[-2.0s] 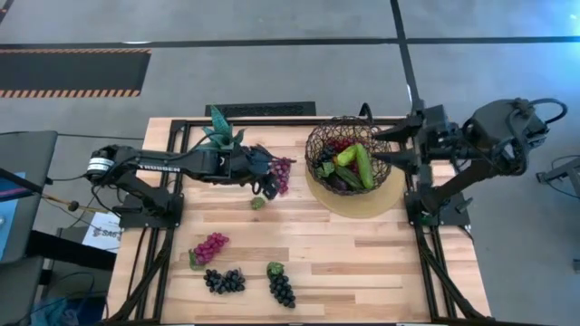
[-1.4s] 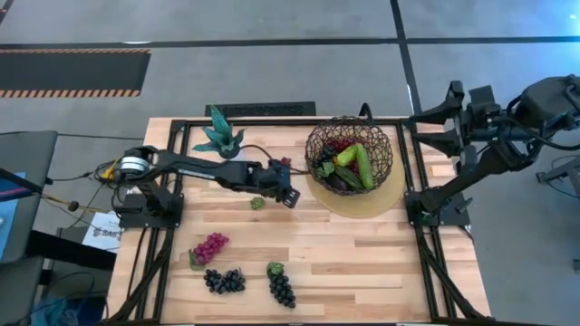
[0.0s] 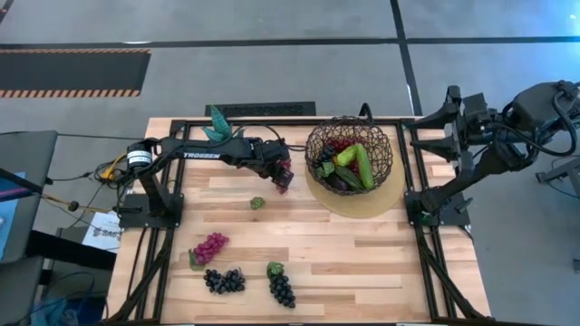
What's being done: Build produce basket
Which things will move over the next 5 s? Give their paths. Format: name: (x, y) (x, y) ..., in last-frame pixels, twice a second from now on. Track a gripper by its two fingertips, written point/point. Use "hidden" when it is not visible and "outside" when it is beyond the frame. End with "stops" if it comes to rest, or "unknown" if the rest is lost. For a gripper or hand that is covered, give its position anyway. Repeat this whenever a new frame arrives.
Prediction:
purple grape bunch: (282, 176) (282, 176) (281, 175) (280, 174) (280, 173) (280, 171) (281, 169) (281, 168) hidden (322, 168) (327, 162)
robot's left gripper: (273, 172)/(281, 177) (274, 172)/(281, 178) (274, 174)/(280, 182) (282, 183)/(278, 194) (285, 182)/(279, 191) (291, 178)/(285, 186) (284, 179)/(281, 183) (285, 182)/(285, 182) (296, 176)/(296, 176) (323, 157)/(323, 157) (332, 135)/(332, 135)
robot's right gripper: (410, 145)/(408, 127) (399, 148)/(398, 133) (384, 154)/(383, 137) (381, 151)/(380, 134) (367, 156)/(367, 138) (366, 156)/(366, 139) (366, 156)/(366, 139) (366, 155)/(366, 138) (376, 156)/(374, 139) (394, 149)/(391, 132) (394, 150)/(392, 133)

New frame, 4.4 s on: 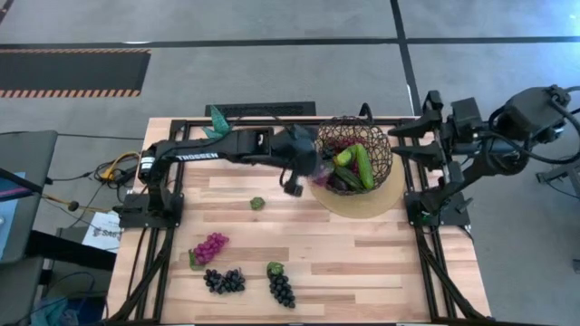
purple grape bunch: (321, 168) (326, 163) (332, 158) (337, 152) (340, 149) (343, 147) stops
robot's left gripper: (320, 164)/(320, 164) (329, 134)/(329, 134) (333, 136)/(333, 136) (331, 136)/(332, 140) (332, 124)/(335, 137) (293, 134)/(298, 148) (254, 173)/(263, 186) (213, 206)/(218, 213) (192, 230)/(197, 235) (196, 252)/(200, 258) (197, 248)/(200, 254)
robot's right gripper: (392, 150)/(389, 133) (395, 149)/(392, 132) (393, 153)/(390, 137) (392, 156)/(390, 139) (392, 158)/(390, 141) (379, 147)/(379, 132) (349, 159)/(350, 145) (312, 183)/(313, 169) (293, 210)/(296, 197) (294, 212)/(298, 198) (309, 207)/(313, 195)

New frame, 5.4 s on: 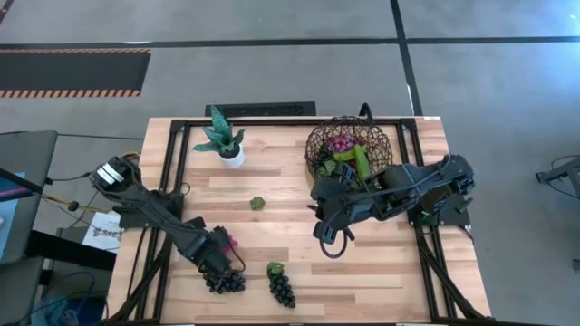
magenta grape bunch: (220, 249) (236, 248) (237, 250) (237, 250) hidden hidden (267, 209) (258, 188) (251, 181) (250, 186) (249, 186)
robot's left gripper: (208, 245)/(210, 252) (229, 241)/(229, 241) (227, 226)/(227, 226) (235, 238)/(237, 248) (235, 238)/(237, 251) (239, 238)/(240, 245) (255, 227)/(255, 227) (253, 181)/(253, 181) (245, 186)/(245, 186) stops
robot's right gripper: (309, 207)/(313, 195) (312, 204)/(315, 196) (313, 201)/(314, 197) (313, 202)/(315, 194) (316, 205)/(318, 196) (316, 205)/(318, 196) (322, 201)/(323, 195) (324, 202)/(324, 200) (288, 192)/(289, 187) (273, 183)/(274, 173) (257, 189)/(259, 172)

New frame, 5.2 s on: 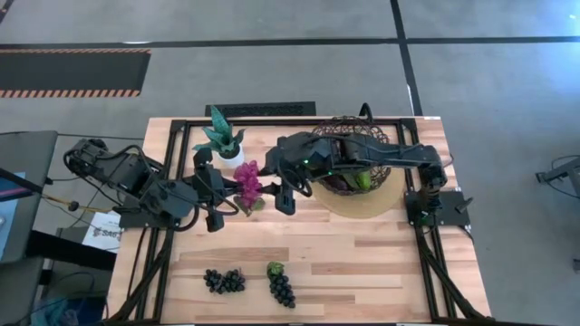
magenta grape bunch: (248, 186) (247, 187) (246, 187) (247, 190) (248, 191) (249, 193) (249, 196) (283, 177) (325, 153) (355, 158) (371, 176)
robot's left gripper: (243, 186)/(243, 186) (243, 186)/(243, 186) (243, 187)/(243, 187) (243, 187)/(243, 187) (243, 187)/(243, 187) (243, 187)/(243, 187) (243, 187)/(243, 187) (242, 191)/(243, 198) (230, 194)/(232, 203) (233, 197)/(237, 204) (237, 190)/(242, 197)
robot's right gripper: (257, 191)/(258, 175) (252, 189)/(254, 173) (252, 187)/(254, 171) (240, 183)/(242, 167) (240, 184)/(242, 168) (240, 184)/(241, 174) (239, 181)/(239, 180) (244, 180)/(244, 180) (300, 141)/(300, 141) (367, 135)/(367, 135) (375, 167)/(375, 167)

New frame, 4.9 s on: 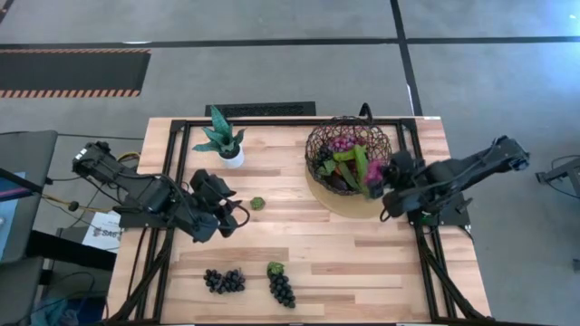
magenta grape bunch: (373, 177) (363, 172) (362, 169) (350, 172) (357, 169) stops
robot's left gripper: (237, 193)/(241, 200) (238, 181)/(243, 187) (239, 179)/(244, 185) (239, 179)/(244, 185) (239, 180)/(244, 186) (239, 180)/(244, 186) (238, 194)/(242, 199) (233, 229)/(236, 233) (224, 264)/(227, 268) (224, 280)/(226, 284) (233, 266)/(237, 271)
robot's right gripper: (378, 164)/(378, 164) (370, 160)/(370, 160) (368, 155)/(368, 155) (353, 159)/(353, 159) (358, 159)/(358, 159) (359, 159)/(363, 155) (348, 150)/(357, 141) (331, 156)/(337, 144) (327, 166)/(332, 154) (327, 166)/(331, 155) (329, 180)/(330, 167)

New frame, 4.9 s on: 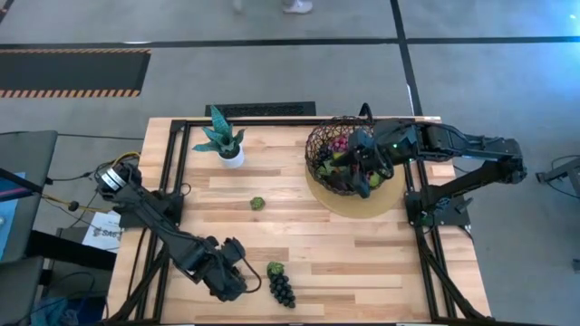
robot's left gripper: (232, 268)/(236, 273) (243, 263)/(246, 269) (239, 264)/(242, 270) (232, 276)/(235, 282) (230, 273)/(232, 278) (228, 277)/(231, 283) (229, 280)/(231, 286) (229, 278)/(231, 284) (228, 277)/(230, 282) (233, 278)/(233, 278) (244, 265)/(244, 265)

